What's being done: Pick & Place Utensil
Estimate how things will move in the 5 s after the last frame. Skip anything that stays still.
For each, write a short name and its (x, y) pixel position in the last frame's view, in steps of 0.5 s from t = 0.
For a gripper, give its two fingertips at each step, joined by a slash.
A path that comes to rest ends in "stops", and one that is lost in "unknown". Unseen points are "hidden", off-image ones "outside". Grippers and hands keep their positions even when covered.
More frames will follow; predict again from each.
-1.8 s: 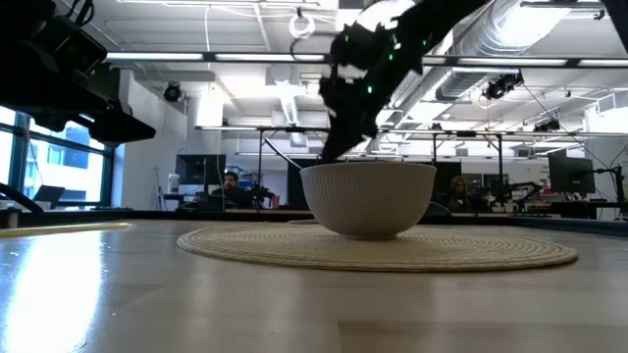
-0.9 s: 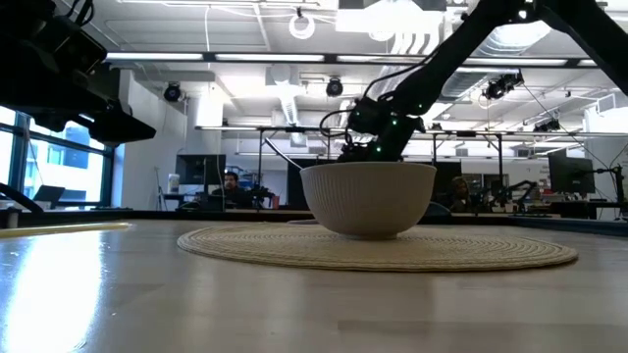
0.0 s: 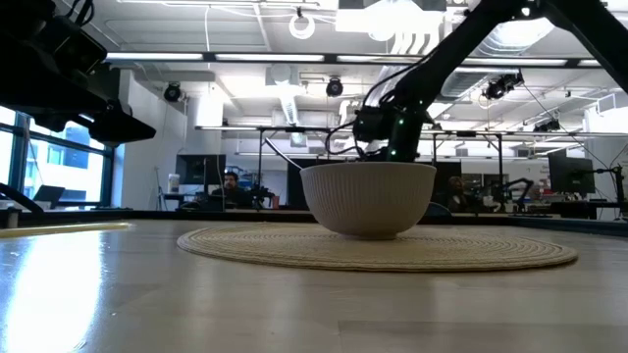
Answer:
robot's right gripper: (380, 222)/(389, 221) (372, 199)/(379, 198) (362, 212)/(368, 211) (389, 227)/(394, 226) (383, 217)/(389, 215) (383, 227)/(390, 224) (387, 227)/(390, 227) (382, 210)/(386, 209) (384, 193)/(386, 193) (387, 217)/(392, 216) (389, 228)/(393, 227)

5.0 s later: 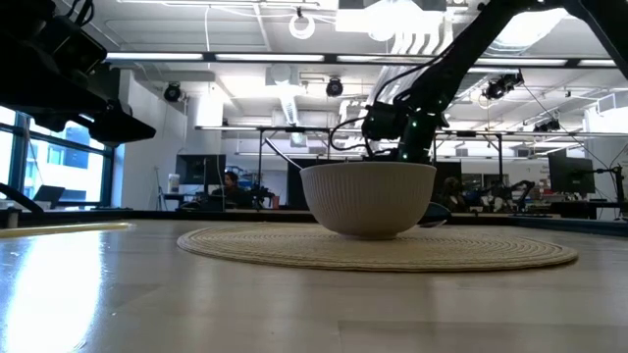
silver fork: (402, 223) (402, 222) (400, 209) (383, 158) (365, 136) (339, 141) (342, 167) (342, 185) stops
robot's right gripper: (389, 228)/(393, 227) (391, 222)/(394, 221) (387, 213)/(389, 212) (372, 158)/(374, 158) (350, 128)/(354, 129) (328, 134)/(332, 136) (329, 160)/(334, 162) (327, 177)/(334, 180) (325, 157)/(334, 161) (368, 111)/(372, 115) (403, 88)/(402, 96)

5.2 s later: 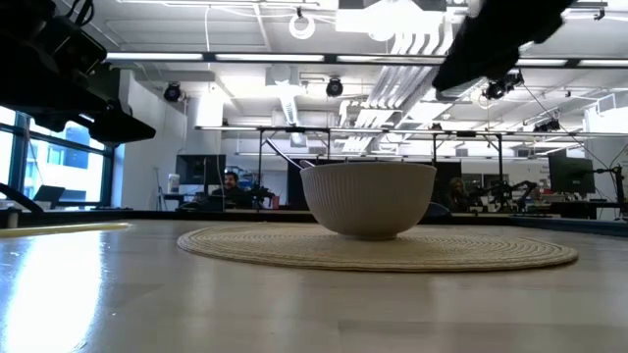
robot's left gripper: (152, 135)/(104, 114) (157, 123)/(111, 92) (149, 12)/outside outside outside outside outside outside outside stops
robot's right gripper: (439, 79)/(434, 88) (496, 50)/(481, 63) (477, 32)/(465, 47) (471, 29)/(462, 41) (466, 30)/(459, 41) (466, 31)/(458, 41) (465, 32)/(457, 42) (445, 37)/(440, 44) (439, 36)/(434, 43) (438, 36)/(434, 44) (433, 37)/(430, 44)

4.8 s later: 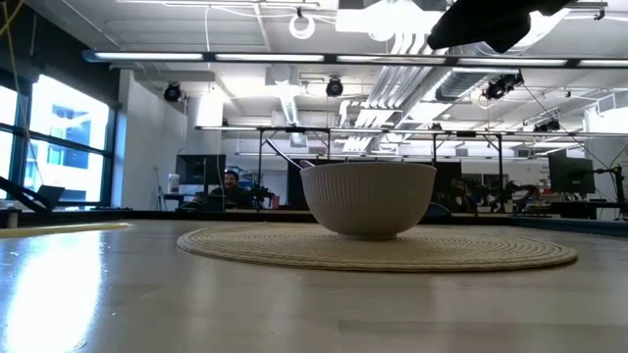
robot's left gripper: outside outside (84, 5)/outside (115, 46)/outside (114, 22)/outside (150, 69)/(76, 15) (92, 77)/outside outside outside outside outside
robot's right gripper: (434, 37)/(431, 44) (432, 37)/(429, 44) (425, 36)/(423, 42) (426, 36)/(425, 42) (426, 36)/(425, 42) (426, 35)/(425, 42) (426, 34)/(424, 40) (455, 27)/(448, 38) (496, 13)/(481, 28) stops

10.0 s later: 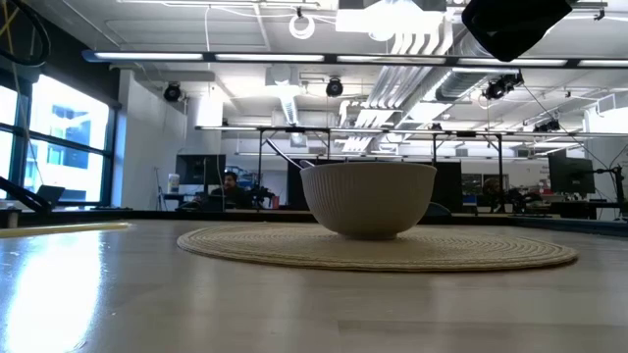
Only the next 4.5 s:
blue translucent cup: hidden hidden hidden (16, 102) (46, 102) (85, 105) (117, 122) (135, 135) (145, 137) (150, 136)
robot's left gripper: outside outside outside outside (83, 195)/outside (124, 196)/(19, 192) (161, 204)/(88, 203) (172, 200)/(102, 195) (175, 207)/(105, 208) (182, 205)/(120, 197)

